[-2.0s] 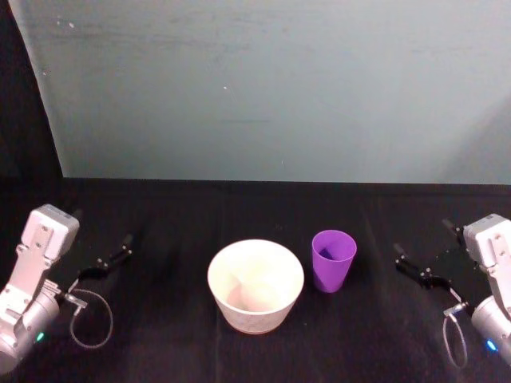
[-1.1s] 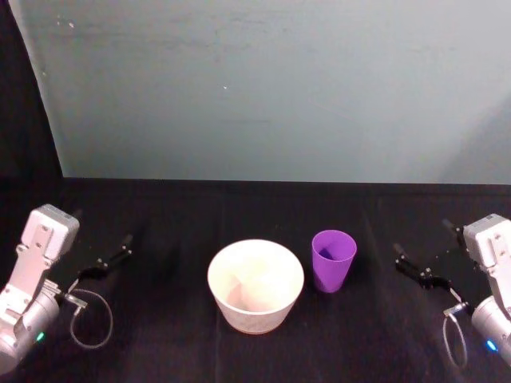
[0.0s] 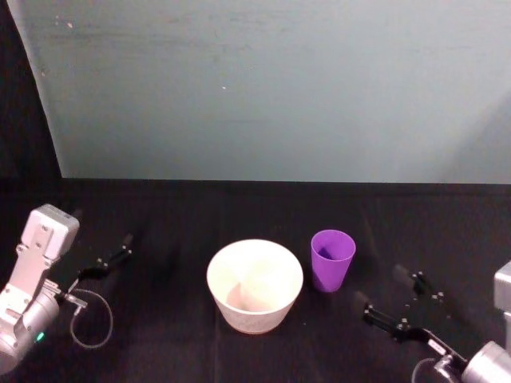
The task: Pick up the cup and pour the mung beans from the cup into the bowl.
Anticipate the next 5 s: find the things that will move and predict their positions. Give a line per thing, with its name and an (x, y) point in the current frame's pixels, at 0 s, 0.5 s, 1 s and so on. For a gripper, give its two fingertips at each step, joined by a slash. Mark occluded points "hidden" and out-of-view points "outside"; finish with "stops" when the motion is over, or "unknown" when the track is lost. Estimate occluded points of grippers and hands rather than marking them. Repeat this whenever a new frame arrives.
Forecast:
purple cup: (333, 260) (333, 260) (333, 260) (333, 260) (333, 260) (331, 260) (335, 235) (349, 192) (358, 167) stops
robot's right gripper: (366, 298)/(404, 272) (330, 290)/(367, 265) (318, 271)/(356, 249) (310, 262)/(348, 241) (309, 262)/(347, 241) (313, 259)/(342, 243) (316, 241)/(345, 224) (335, 180)/(366, 164) (340, 163)/(371, 148) stops

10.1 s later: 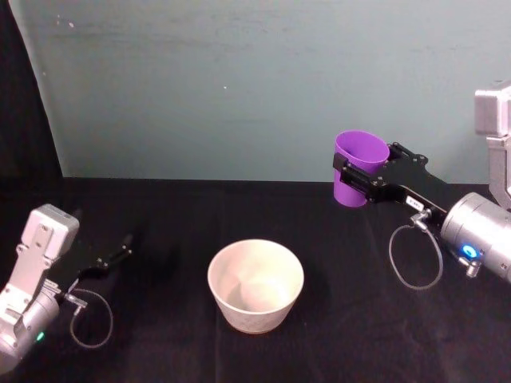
purple cup: (358, 167) (358, 167) (357, 168) (352, 173) (339, 185) (326, 196) (316, 207) (312, 217) (307, 227) stops
mung beans: hidden hidden hidden hidden hidden hidden (321, 213) (314, 224) (306, 236) (300, 240) (294, 244)
robot's right gripper: (340, 163)/(371, 148) (340, 163)/(371, 148) (340, 163)/(371, 148) (334, 167)/(364, 153) (312, 182)/(341, 164) (300, 215)/(322, 183) (304, 224)/(315, 187) (300, 232)/(303, 195) (295, 249)/(294, 212) (298, 249)/(293, 213) (296, 249)/(288, 215)

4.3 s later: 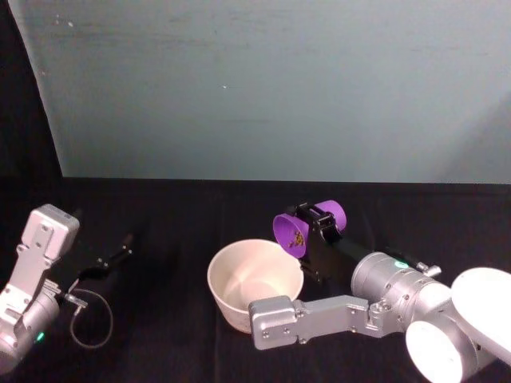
purple cup: (307, 228) (305, 229) (303, 229) (300, 228) (298, 224) (299, 219) (299, 214) (315, 210) (343, 209) (351, 226) (343, 240)
mung beans: (303, 238) (296, 242) (290, 247) (272, 270) (257, 289) (255, 294) stops
robot's right gripper: (297, 249)/(294, 212) (297, 248)/(290, 213) (296, 251)/(286, 217) (294, 251)/(282, 219) (293, 247)/(278, 217) (297, 241)/(277, 216) (298, 235)/(275, 213) (292, 224)/(292, 187) (323, 194)/(355, 168) (335, 220)/(367, 206) (326, 237)/(356, 227)

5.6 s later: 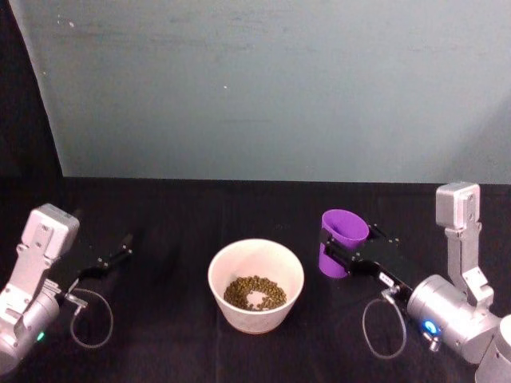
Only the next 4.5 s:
purple cup: (341, 242) (339, 255) (336, 267) (336, 270) stops
robot's right gripper: (325, 237)/(354, 227) (321, 255)/(350, 240) (320, 264)/(348, 249) (317, 267)/(346, 252) (313, 270)/(352, 250) (316, 257)/(356, 236) (358, 225)/(407, 213) (404, 228)/(458, 222) stops

